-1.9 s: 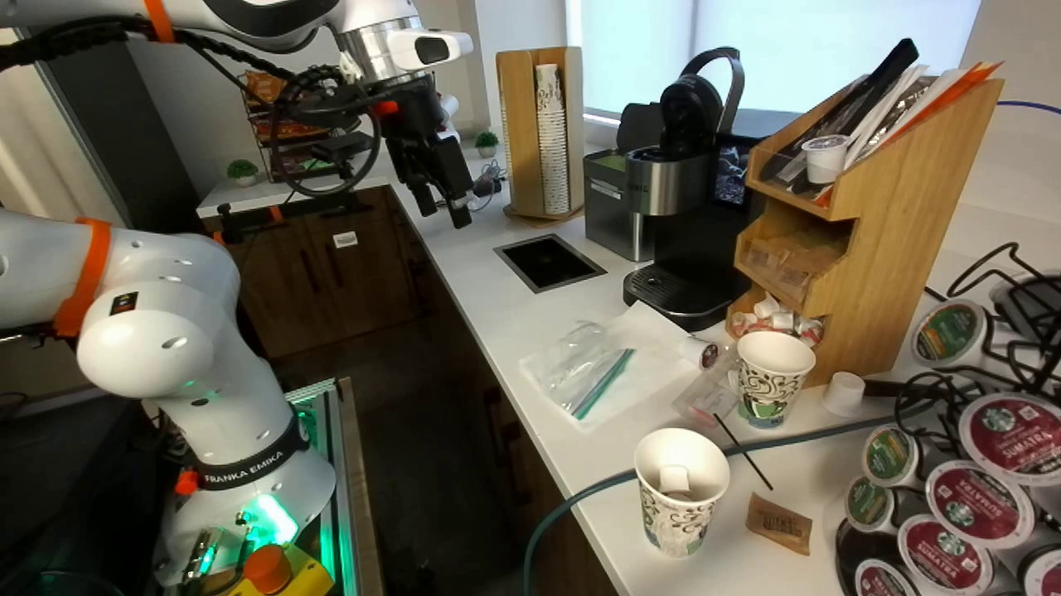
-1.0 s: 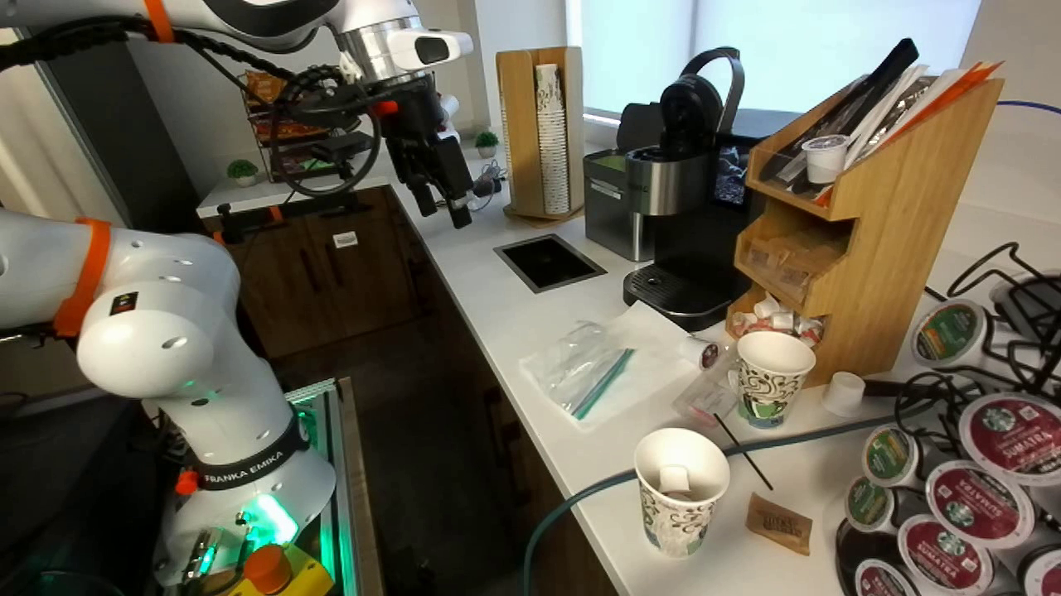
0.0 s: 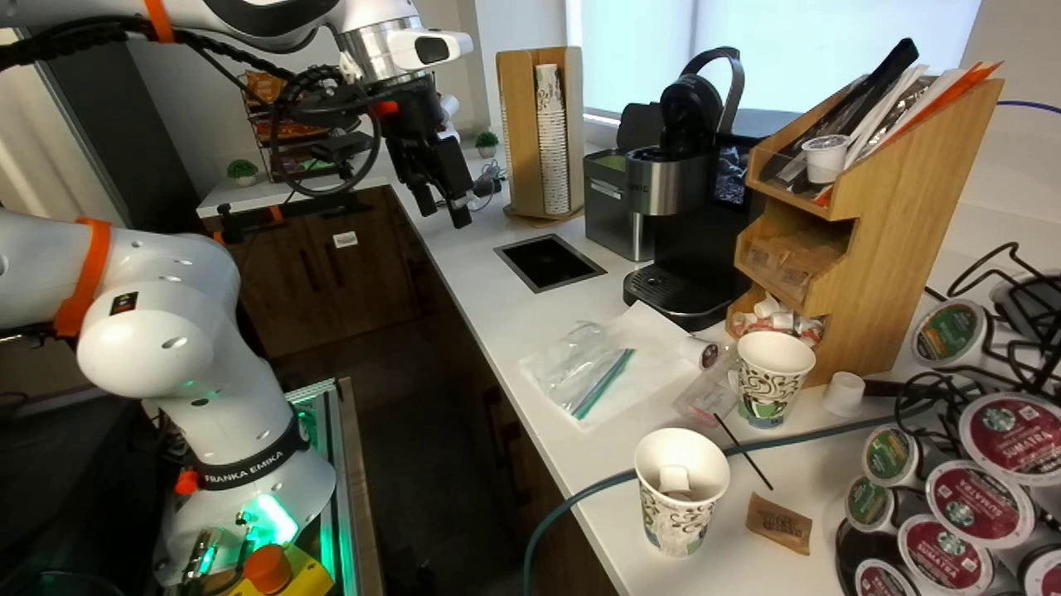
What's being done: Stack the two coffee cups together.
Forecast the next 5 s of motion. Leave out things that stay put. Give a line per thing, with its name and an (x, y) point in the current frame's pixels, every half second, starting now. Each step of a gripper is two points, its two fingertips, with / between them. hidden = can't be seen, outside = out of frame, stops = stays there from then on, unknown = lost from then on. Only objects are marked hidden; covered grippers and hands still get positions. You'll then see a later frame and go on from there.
gripper: (463, 227)/(432, 216) (463, 227)/(432, 216) (469, 262)/(447, 252) (457, 343)/(435, 308) (490, 340)/(450, 309) (540, 347)/(483, 318) (593, 360)/(521, 338) (681, 412)/(595, 387) (685, 425)/(602, 397) (663, 461)/(591, 425) (665, 464)/(618, 441)

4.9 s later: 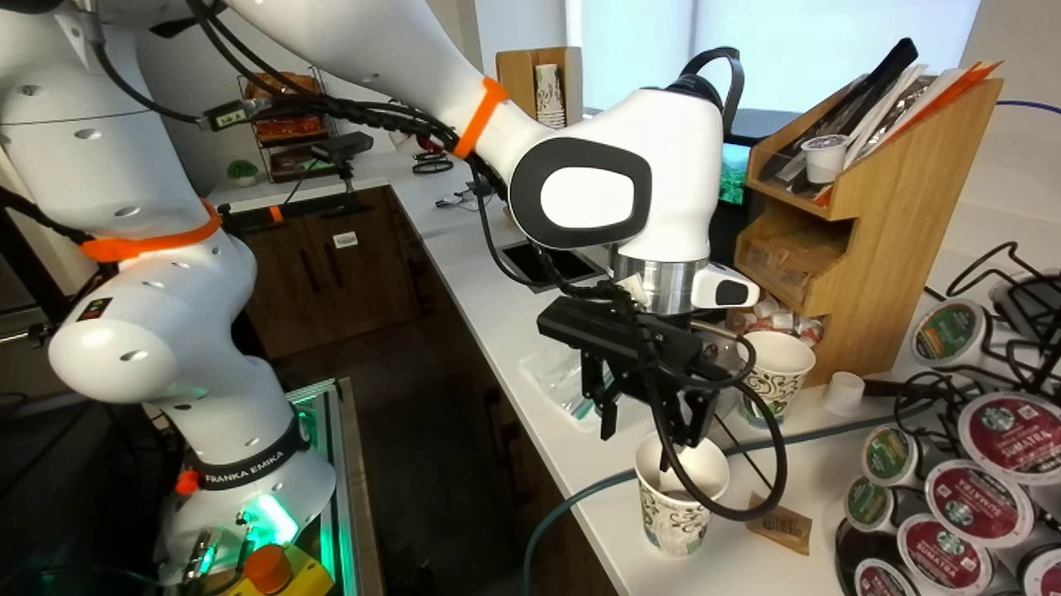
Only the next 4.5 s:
patterned paper coffee cup: (680, 490) (681, 488) (696, 462) (702, 328) (753, 268) (771, 276) (779, 293) (785, 312) (778, 341) (771, 369)
gripper: (665, 466)/(608, 437) (661, 454)/(645, 447) (661, 429)/(658, 428) (663, 302)/(660, 302) (718, 263)/(715, 264) (734, 273)/(731, 274) (754, 298)/(751, 299) (746, 300)/(743, 301) (757, 299)/(723, 302) (786, 304)/(706, 311)

